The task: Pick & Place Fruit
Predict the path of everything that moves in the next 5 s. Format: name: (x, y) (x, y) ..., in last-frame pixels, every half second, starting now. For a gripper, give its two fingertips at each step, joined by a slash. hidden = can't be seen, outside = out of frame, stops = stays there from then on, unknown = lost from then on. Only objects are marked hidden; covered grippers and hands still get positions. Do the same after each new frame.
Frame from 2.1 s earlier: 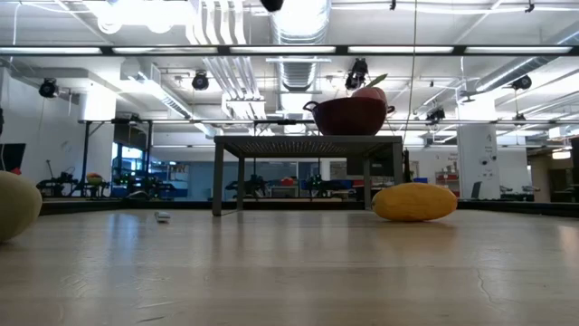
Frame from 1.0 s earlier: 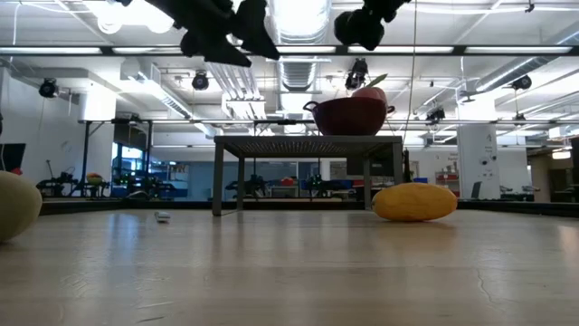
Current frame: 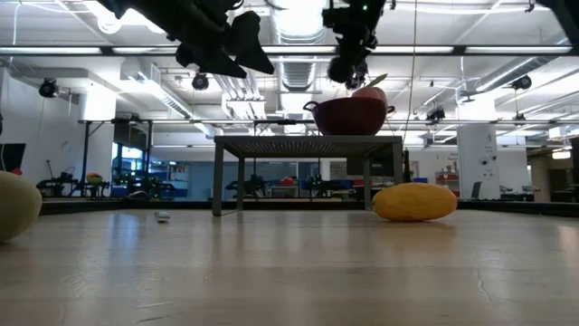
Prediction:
dark round fruit: (341, 70) (346, 82) (348, 94) hidden hidden hidden hidden hidden hidden hidden hidden
robot's left gripper: (243, 73)/(270, 69) (242, 75)/(269, 72) (242, 75)/(268, 72) (241, 75)/(268, 73) (241, 75)/(268, 73) (241, 75)/(268, 73) (241, 75)/(268, 73) (252, 85)/(272, 76) (209, 76)/(201, 66) (170, 89)/(134, 81) (119, 79)/(32, 55)
robot's right gripper: (341, 76)/(346, 76) (350, 94)/(355, 95) (350, 100)/(356, 101) (350, 107)/(355, 108) (350, 109)/(355, 110) (342, 94)/(348, 96) (345, 54)/(350, 57) (343, 19)/(344, 24) outside/(349, 2) (380, 20)/(379, 21) (402, 42)/(400, 43)

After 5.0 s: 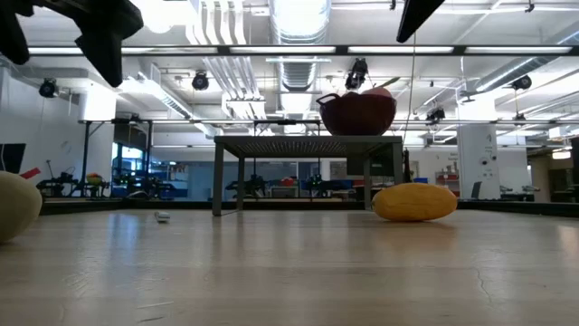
greenish-brown kiwi: (0, 206) (0, 206) (0, 205) (16, 207) (12, 207) (14, 196) (133, 90) (230, 35) (298, 9) (317, 33) (329, 64)
robot's left gripper: (119, 79)/(32, 55) (96, 137)/outside (65, 188)/outside (60, 207)/outside (54, 202)/outside (55, 192)/outside (158, 93)/(114, 103) outside/(249, 4) (307, 16)/(304, 11) (318, 32)/(320, 30) (323, 74)/(324, 76)
robot's right gripper: (402, 42)/(400, 43) (405, 17)/(404, 21) (402, 14)/(401, 16) (398, 11)/(398, 13) (398, 10)/(397, 13) (398, 10)/(397, 14) (398, 11)/(397, 13) (400, 12)/(399, 15) (405, 16)/(404, 19) (402, 30)/(403, 30) (402, 37)/(403, 36)

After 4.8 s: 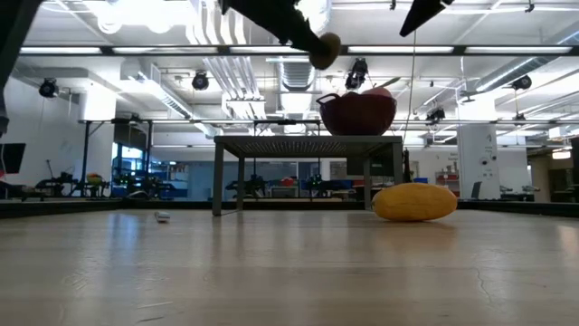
greenish-brown kiwi: (325, 51) (335, 85) (344, 81) (350, 81) (352, 85) (353, 87) (350, 89) (341, 88) stops
robot's left gripper: (323, 52)/(326, 53) (332, 84)/(333, 87) (339, 82)/(340, 86) (348, 84)/(348, 89) (349, 87)/(349, 92) (345, 93)/(345, 98) (338, 98)/(336, 106) (327, 95)/(324, 107) (314, 72)/(312, 89) (305, 39)/(311, 39) (302, 39)/(308, 34)
robot's right gripper: (401, 37)/(403, 36) (405, 33)/(406, 32) (407, 29)/(409, 29) (407, 30)/(409, 29) (407, 30)/(409, 29) (407, 30)/(409, 29) (407, 30)/(409, 29) (407, 30)/(409, 29) (407, 31)/(409, 31) (415, 51)/(410, 56) (436, 108)/(423, 114)

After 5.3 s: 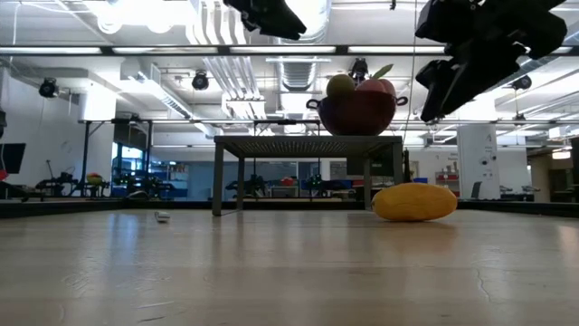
oblong yellow-orange fruit: (414, 202) (414, 202) (414, 202) (416, 202) (416, 184) (405, 114) (394, 50) hidden hidden hidden (364, 32)
robot's left gripper: (295, 36)/(302, 30) (279, 29)/(286, 21) (278, 27)/(285, 18) (278, 27)/(285, 18) (278, 27)/(285, 18) (278, 27)/(285, 18) (279, 26)/(286, 18) (291, 16)/(296, 4) outside (305, 5)/outside (295, 37)/(308, 37)
robot's right gripper: (442, 114)/(424, 121) (428, 139)/(407, 142) (421, 175)/(405, 169) (407, 218)/(395, 206) (410, 216)/(401, 208) (395, 135)/(388, 138) (371, 31)/(368, 38) outside outside (358, 6)/(364, 8) (349, 40)/(356, 42)

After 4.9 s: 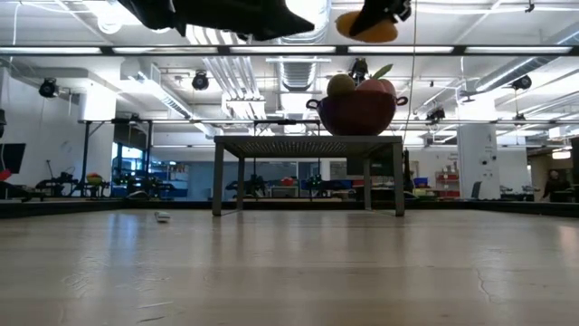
oblong yellow-orange fruit: (366, 27) (355, 49) (355, 68) (356, 60) (357, 53) (362, 32) (363, 4) (357, 7) (356, 8) stops
robot's left gripper: (298, 29)/(311, 26) (281, 61)/(296, 65) (279, 66)/(294, 69) (280, 62)/(294, 67) (279, 61)/(294, 66) (286, 65)/(298, 65) (305, 39)/(312, 28) (312, 2)/outside (318, 15)/outside (322, 21)/outside (335, 26)/outside
robot's right gripper: (351, 34)/(358, 36) (341, 58)/(349, 59) (341, 78)/(350, 78) (341, 80)/(350, 81) (339, 79)/(347, 82) (345, 39)/(351, 45) (346, 5)/(348, 16) (339, 11)/(340, 19) (340, 6)/(339, 12) (341, 19)/(339, 18) (342, 22)/(341, 19)

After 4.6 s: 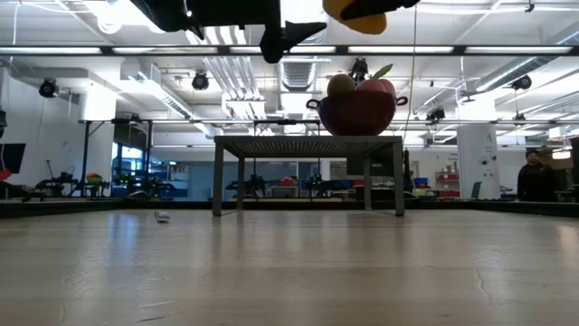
oblong yellow-orange fruit: (355, 12) (356, 12) (356, 12) (356, 11) (354, 10) (345, 21) (336, 31) (335, 44) (345, 64) (345, 68) (340, 47)
robot's left gripper: (323, 24)/outside (339, 27)/outside (344, 26)/outside (345, 22)/outside (345, 16)/outside (331, 18)/outside (319, 27)/(332, 20) (326, 39)/(341, 32) (336, 56)/(352, 50) (332, 68)/(350, 63) (332, 67)/(350, 62)
robot's right gripper: (341, 18)/(339, 18) (342, 24)/(342, 21) (343, 24)/(342, 21) (343, 23)/(342, 20) (358, 14)/(357, 17) (404, 12)/(401, 23) (421, 9)/(418, 19) (421, 28)/(420, 34) (432, 28)/(433, 33) (433, 30)/(435, 35) (424, 24)/(425, 29)

